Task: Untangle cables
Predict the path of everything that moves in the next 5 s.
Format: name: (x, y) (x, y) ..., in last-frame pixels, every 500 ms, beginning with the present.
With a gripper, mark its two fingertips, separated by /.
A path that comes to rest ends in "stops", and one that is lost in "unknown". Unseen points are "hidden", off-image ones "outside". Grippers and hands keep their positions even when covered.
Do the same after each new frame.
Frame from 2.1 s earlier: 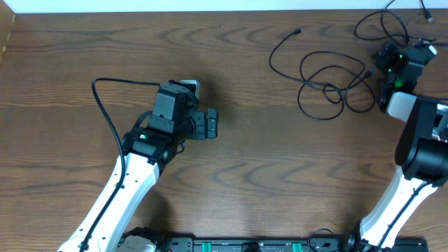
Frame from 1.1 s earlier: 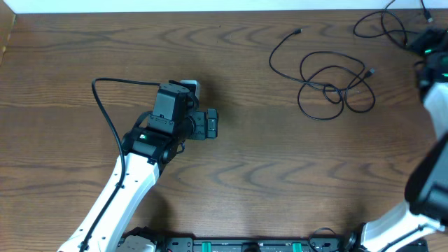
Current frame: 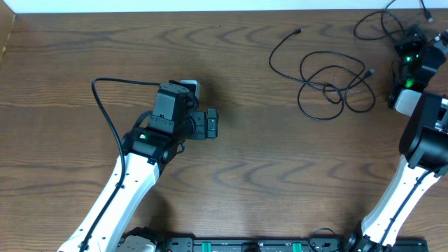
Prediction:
short black cable: (394, 26) (399, 36) (428, 84) (424, 86) (420, 88) stops
robot's right gripper: (417, 24)/(417, 25) (428, 22)/(428, 22) outside (444, 57)/(444, 57) outside outside (348, 25)/(389, 18) (318, 75)/(359, 56) (336, 129)/(382, 111) (361, 165)/(426, 152) (357, 187)/(425, 170)

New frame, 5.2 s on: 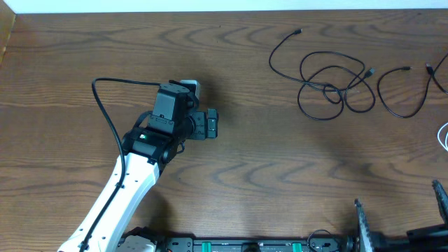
robot's right gripper: (359, 197)/(430, 179) (350, 230)/(424, 207) (349, 227)/(423, 204) (350, 226)/(424, 206) (337, 216)/(395, 190) (354, 226)/(434, 214) (391, 207)/outside (384, 192)/outside (387, 191)/outside (362, 156)/(429, 148) (333, 157)/(382, 137)

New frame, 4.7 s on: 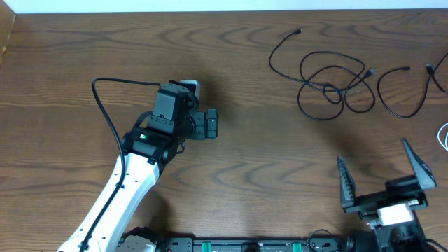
robot's right gripper: (340, 157)/(397, 139) (329, 156)/(378, 134) (324, 151)/(370, 133) (329, 144)/(374, 129) (329, 146)/(353, 136) (324, 149)/(347, 140) (317, 151)/(351, 138) (316, 154)/(350, 141) (317, 152)/(351, 139) (318, 151)/(354, 136) (317, 149)/(354, 136)

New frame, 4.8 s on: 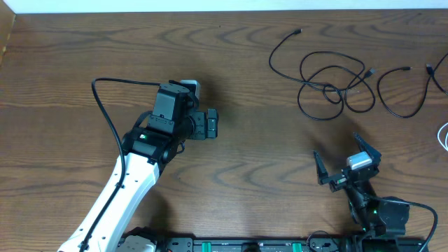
robot's left gripper: (185, 113)/(217, 116) (185, 113)/(217, 116) (185, 113)/(217, 116) (185, 113)/(217, 116) (182, 115)/(215, 117) (171, 118)/(205, 120) (154, 138)/(186, 140) (146, 147)/(177, 147) (134, 142)/(167, 141) (135, 140)/(171, 143) (135, 140)/(171, 143)

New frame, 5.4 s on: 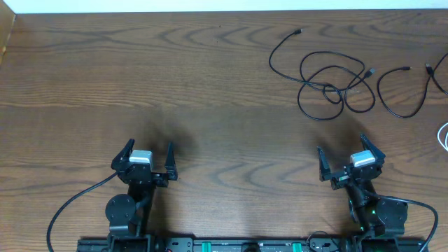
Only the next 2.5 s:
robot's right gripper: (319, 147)/(357, 136) (320, 147)/(358, 136) (337, 139)/(375, 140) stops

